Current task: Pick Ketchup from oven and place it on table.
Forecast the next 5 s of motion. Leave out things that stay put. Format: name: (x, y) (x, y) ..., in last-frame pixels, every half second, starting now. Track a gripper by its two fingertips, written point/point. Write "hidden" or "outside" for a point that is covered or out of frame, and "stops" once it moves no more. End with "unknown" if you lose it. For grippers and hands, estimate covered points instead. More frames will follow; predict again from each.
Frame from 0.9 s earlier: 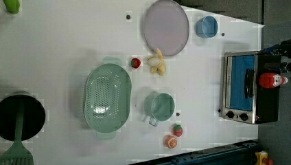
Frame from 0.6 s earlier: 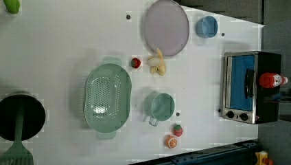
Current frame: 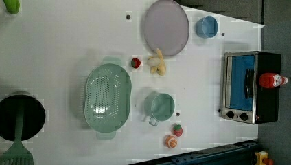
red ketchup bottle: (272, 80) (272, 80) (272, 80) (272, 80) (272, 81) (276, 82) (282, 82) (290, 78) (281, 61) (233, 73) (209, 82)
black robot gripper: outside outside outside (278, 73)/(277, 93) (273, 73)/(274, 92) (275, 73)/(277, 92) (281, 74)/(284, 92) outside (272, 55)/(286, 65) (222, 72)/(237, 81) (199, 81)/(214, 91)

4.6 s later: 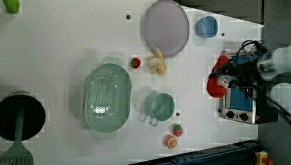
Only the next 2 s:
red ketchup bottle: (219, 77) (205, 84) (193, 90) stops
black robot gripper: (208, 77)/(223, 86) (196, 83)/(210, 93) (187, 87)/(200, 98) (204, 76)/(218, 89) outside

